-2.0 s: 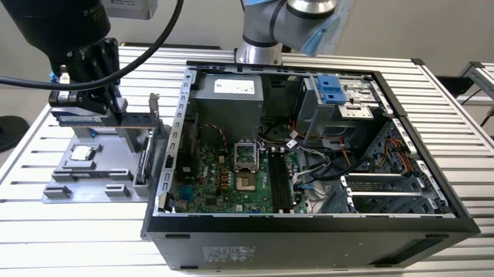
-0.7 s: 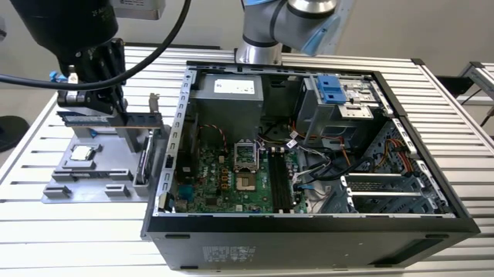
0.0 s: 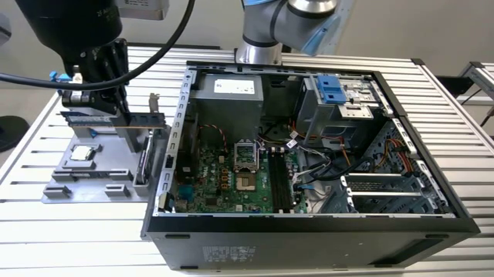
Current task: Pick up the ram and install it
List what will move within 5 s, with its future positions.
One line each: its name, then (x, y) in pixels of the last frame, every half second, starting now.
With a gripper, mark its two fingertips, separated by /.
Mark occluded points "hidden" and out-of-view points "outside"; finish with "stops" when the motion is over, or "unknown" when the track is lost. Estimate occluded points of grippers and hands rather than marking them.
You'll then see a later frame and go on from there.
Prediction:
RAM stick: (113, 120) (116, 120) (118, 120) (121, 120) (123, 120) (125, 120) (129, 120) (132, 120) (136, 120) (141, 120) (147, 120)
gripper: (124, 121)/(124, 121) (126, 121)/(126, 121) (128, 122)/(128, 122) (131, 122)/(131, 122) (133, 122)/(133, 122) (136, 122)/(136, 122) (138, 122)/(138, 122) (141, 122)/(141, 122) (146, 122)/(146, 122) (151, 122)/(151, 122) (156, 122)/(156, 122)

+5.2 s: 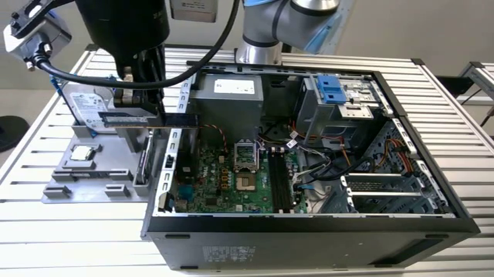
RAM stick: (149, 120) (154, 120) (160, 120) (165, 120) (169, 120) (173, 120) (177, 120) (180, 121) (183, 121) (187, 121) (189, 121)
gripper: (158, 122)/(158, 122) (164, 122)/(164, 122) (169, 122)/(169, 122) (174, 122)/(174, 122) (178, 122)/(178, 122) (182, 122)/(182, 122) (185, 122)/(185, 122) (188, 122)/(188, 122) (192, 122)/(192, 122) (195, 122)/(195, 122) (197, 123)/(197, 123)

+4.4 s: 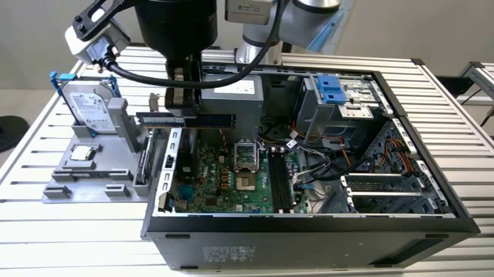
RAM stick: (186, 121) (188, 121) (191, 121) (192, 121) (194, 121) (196, 121) (198, 121) (201, 121) (203, 121) (206, 121) (210, 121)
gripper: (194, 122)/(194, 122) (197, 123)/(197, 123) (198, 123)/(198, 123) (200, 123)/(200, 123) (202, 123)/(202, 123) (204, 123)/(204, 123) (206, 123)/(206, 123) (208, 123)/(208, 123) (210, 123)/(210, 123) (213, 123)/(213, 123) (217, 123)/(217, 123)

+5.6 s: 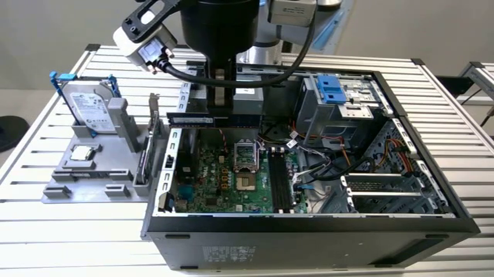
RAM stick: (215, 121) (220, 121) (225, 121) (230, 121) (234, 121) (238, 121) (242, 121) (246, 121) (249, 121) (252, 121) (255, 121)
gripper: (223, 123)/(223, 123) (227, 123)/(227, 123) (232, 123)/(232, 123) (237, 123)/(237, 123) (241, 123)/(241, 123) (245, 123)/(245, 123) (249, 123)/(249, 123) (253, 123)/(253, 123) (257, 123)/(257, 123) (259, 123)/(259, 123) (262, 123)/(262, 123)

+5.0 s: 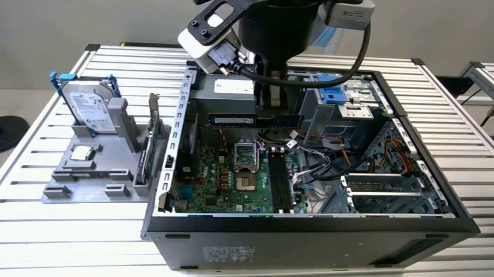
RAM stick: (255, 121) (258, 121) (261, 121) (265, 122) (269, 122) (276, 122) (283, 122) (289, 122) (295, 122) (301, 122) (306, 122)
gripper: (262, 123)/(262, 123) (265, 123)/(265, 123) (268, 123)/(268, 123) (271, 124)/(271, 124) (275, 124)/(275, 124) (281, 124)/(281, 124) (288, 124)/(288, 124) (295, 124)/(295, 124) (300, 124)/(300, 124) (306, 124)/(306, 124) (311, 124)/(311, 124)

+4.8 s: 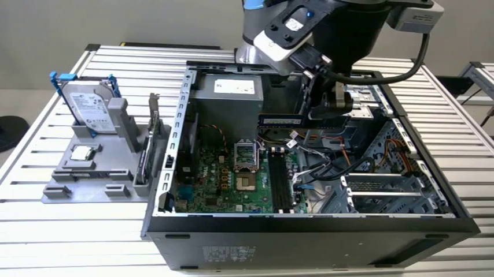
RAM stick: (304, 122) (308, 122) (311, 122) (314, 122) (318, 122) (322, 122) (325, 122) stops
gripper: (309, 124)/(309, 124) (313, 124)/(313, 124) (315, 124)/(315, 124) (317, 124)/(317, 124) (321, 124)/(321, 124) (325, 124)/(325, 124) (329, 124)/(329, 124) stops

